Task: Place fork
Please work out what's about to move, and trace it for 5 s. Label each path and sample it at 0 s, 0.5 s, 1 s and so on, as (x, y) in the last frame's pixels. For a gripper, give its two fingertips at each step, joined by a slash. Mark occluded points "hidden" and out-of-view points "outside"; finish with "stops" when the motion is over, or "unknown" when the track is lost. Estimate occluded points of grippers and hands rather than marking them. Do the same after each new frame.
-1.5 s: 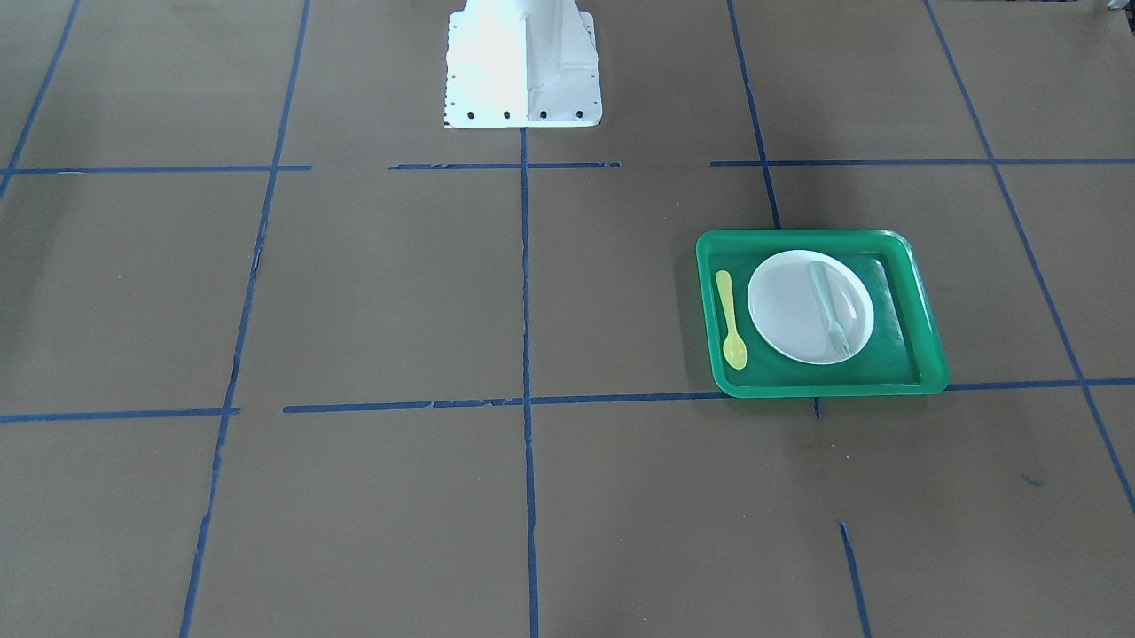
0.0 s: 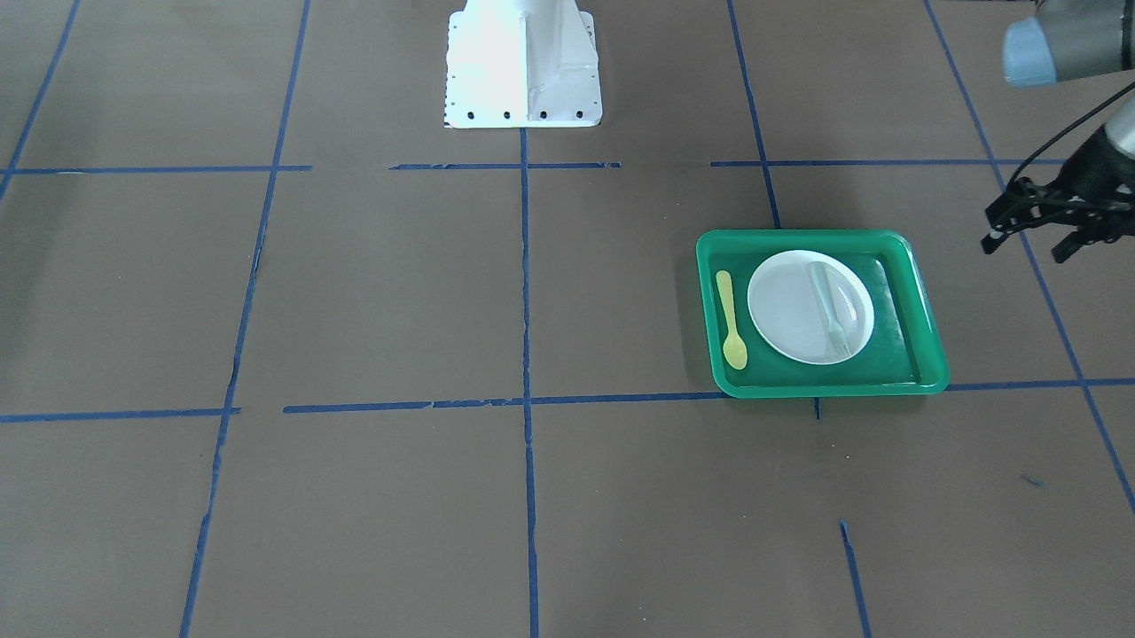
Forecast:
pale green plastic fork: (830, 310) (830, 310) (830, 310) (830, 310) (830, 310) (829, 310) (827, 310) (823, 308) (846, 310) (878, 315) (908, 319)
robot's left gripper: (1049, 262)/(985, 252) (915, 289)/(856, 287) (862, 297)/(808, 297) (843, 296)/(794, 296) (828, 299)/(801, 299) (831, 298)/(804, 298) (823, 297)/(809, 297) (818, 291)/(805, 291) (861, 287)/(848, 286) (902, 298)/(888, 297) (905, 303)/(892, 302)

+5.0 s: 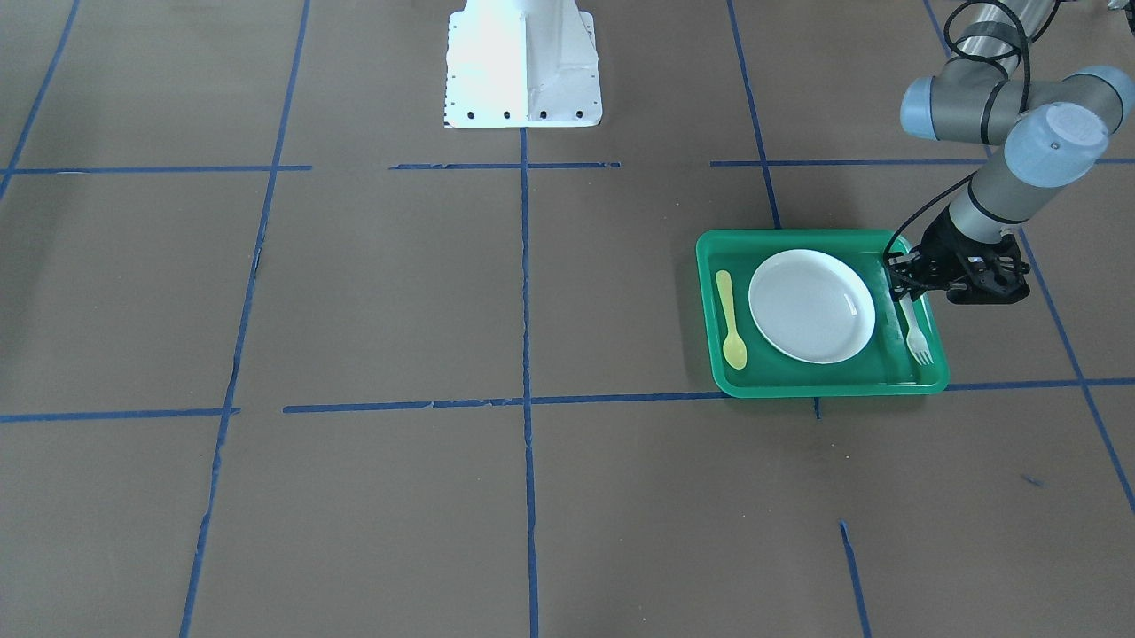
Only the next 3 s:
robot's left gripper: (905, 303)/(892, 302) (903, 303)/(890, 302) (908, 302)/(887, 302) (947, 294)/(889, 292) (1097, 283)/(1031, 277) outside outside

